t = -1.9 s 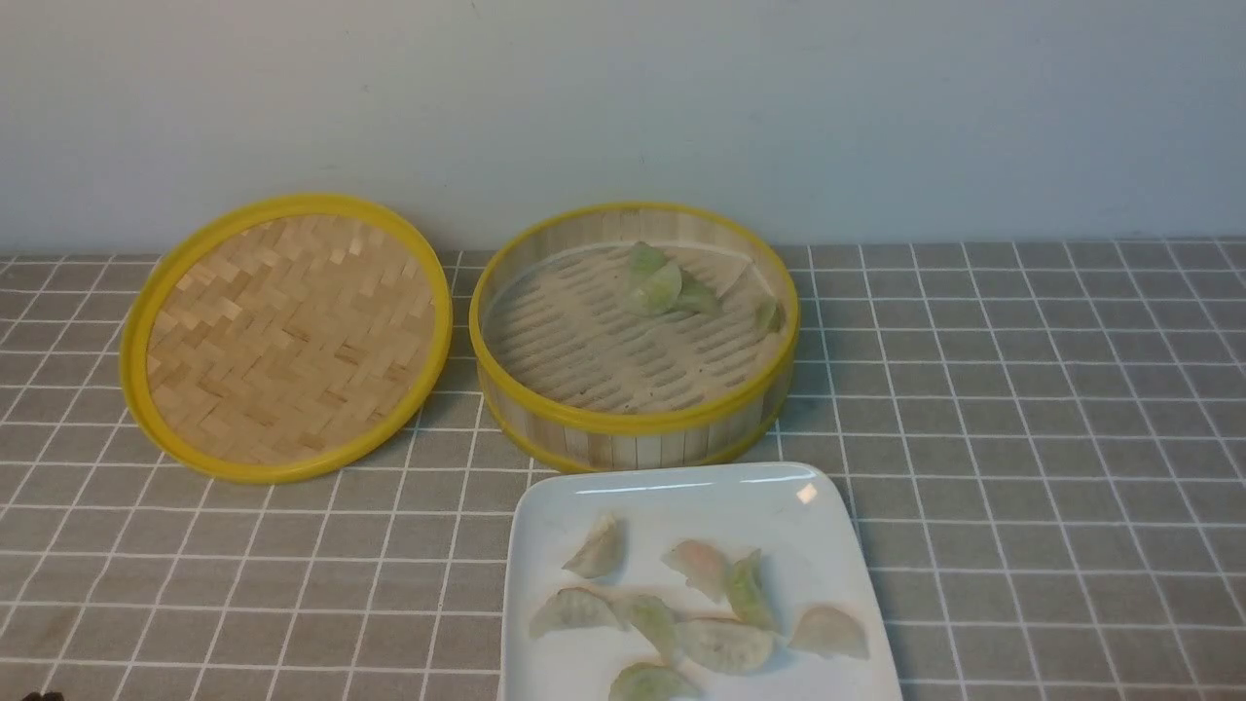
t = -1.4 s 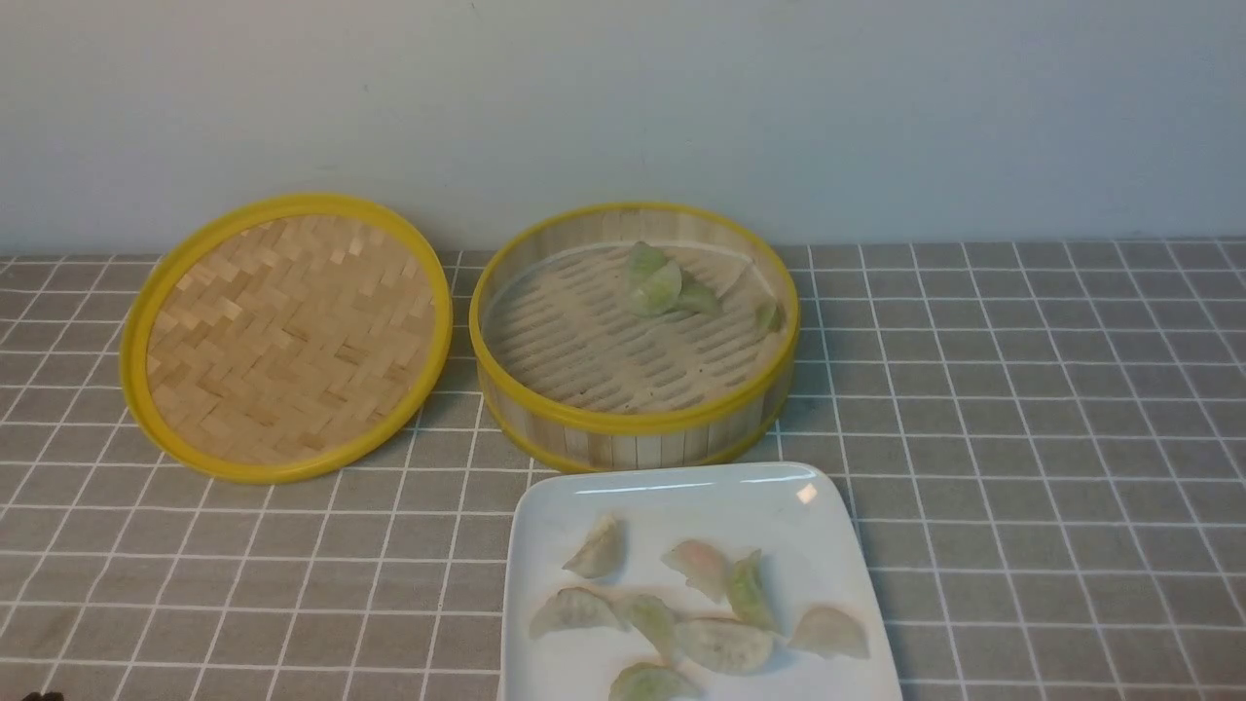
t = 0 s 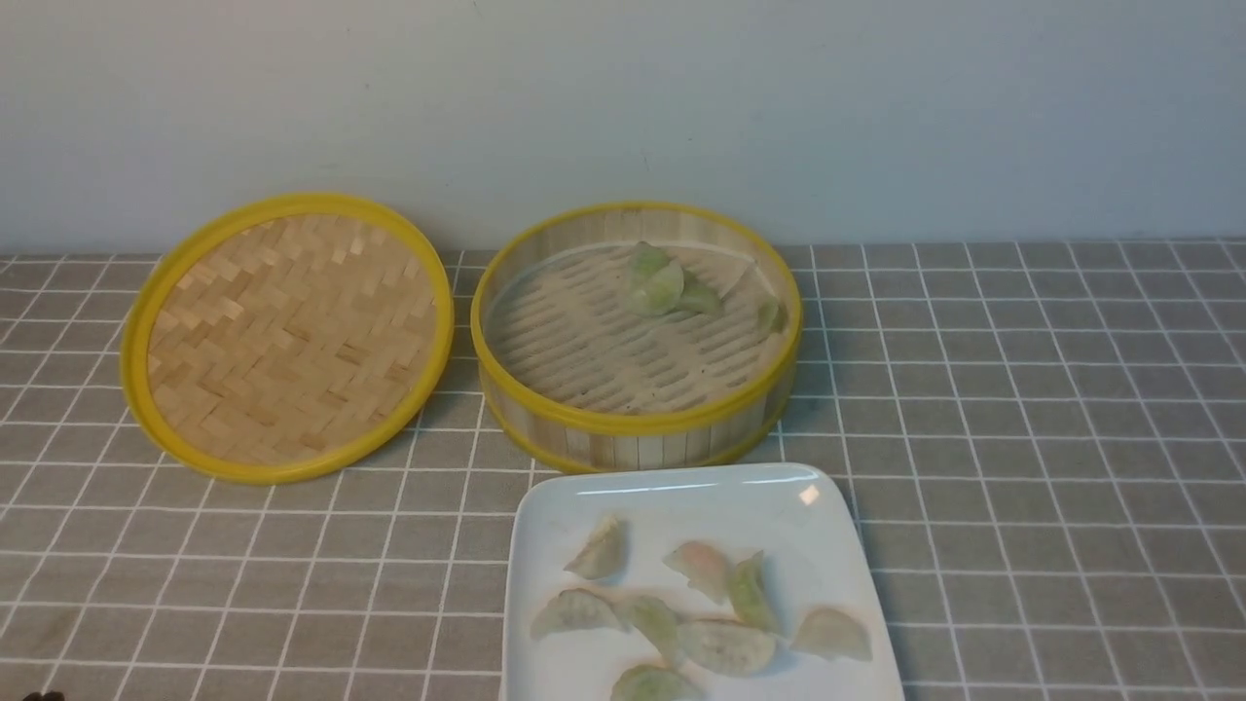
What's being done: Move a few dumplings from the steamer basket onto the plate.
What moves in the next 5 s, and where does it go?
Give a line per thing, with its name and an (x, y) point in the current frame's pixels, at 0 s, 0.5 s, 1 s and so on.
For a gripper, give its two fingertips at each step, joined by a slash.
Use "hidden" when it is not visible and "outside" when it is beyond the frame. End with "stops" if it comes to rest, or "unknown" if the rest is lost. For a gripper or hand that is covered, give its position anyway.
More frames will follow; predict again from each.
pale pink dumpling: (750, 317) (750, 317) (750, 317) (750, 317) (747, 326) (742, 338) (736, 347) stops
robot's right gripper: outside outside (887, 201)/(888, 201) (744, 285)/(777, 277) (717, 329)/(773, 312) (712, 350)/(766, 331) (620, 324)/(674, 297) (666, 338)/(721, 312) (693, 330)/(750, 317) (702, 350)/(758, 338) (711, 326)/(728, 321)

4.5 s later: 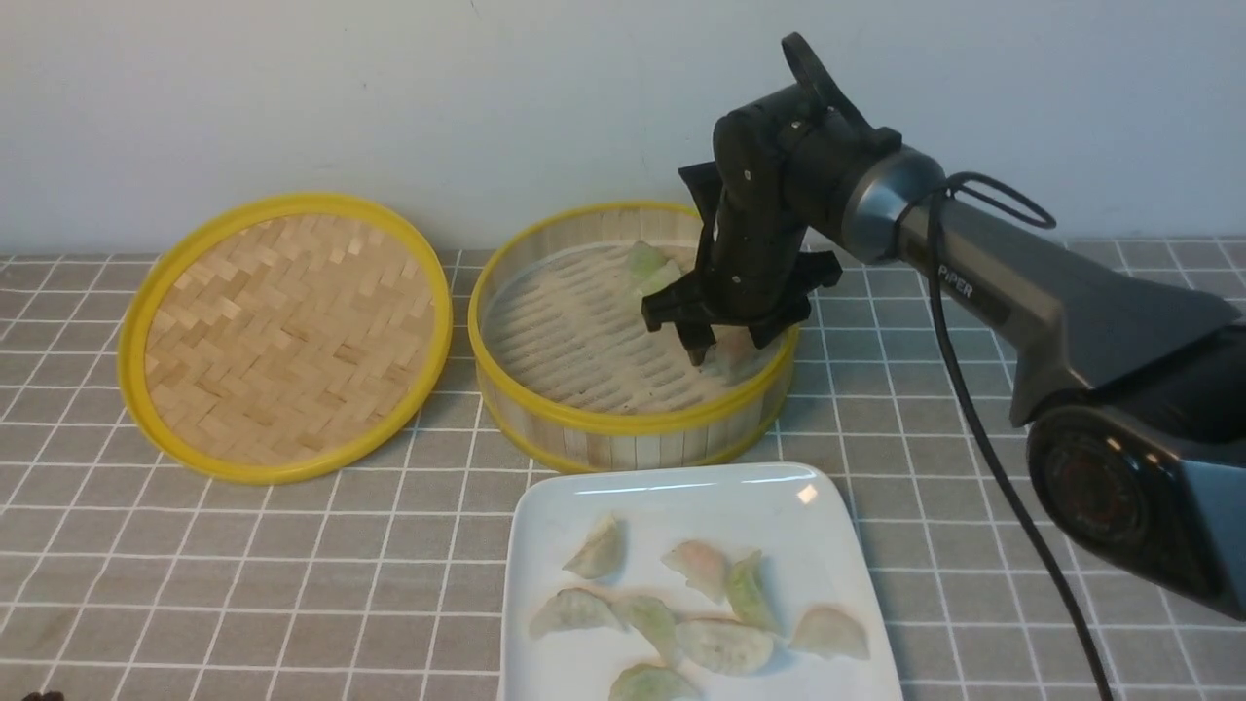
pale pink dumpling: (732, 349) (733, 354) (734, 360) (735, 361) (727, 346) (676, 322) (646, 514) (635, 543) stops
robot's right gripper: (702, 350)/(758, 338) (711, 326)/(728, 321) (706, 260)/(708, 260) (707, 368)/(763, 351) (720, 357)/(745, 353) (650, 289)/(678, 284) (639, 521)/(669, 508) (613, 341)/(689, 318) (709, 294)/(779, 284) (712, 315)/(779, 299) (655, 341)/(717, 314)

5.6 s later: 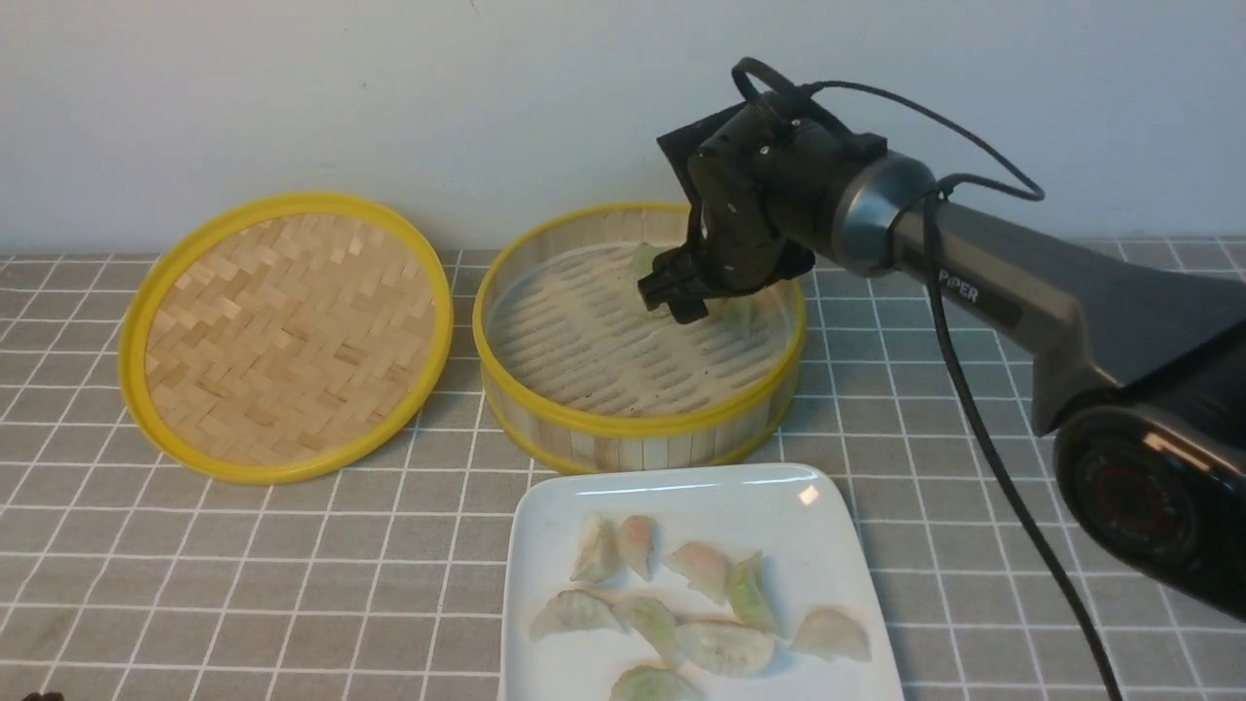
green dumpling: (738, 310) hidden hidden hidden (660, 547) (673, 574) (683, 594) stops
light green dumpling: (658, 292) (650, 296) (629, 300) hidden (629, 300) stops
robot's right gripper: (700, 297)/(765, 272) (695, 326)/(758, 309) (714, 326)/(732, 321) (645, 247)/(664, 242) (635, 512)/(655, 500) (633, 541)/(690, 502) (794, 220)/(795, 220) outside outside outside outside

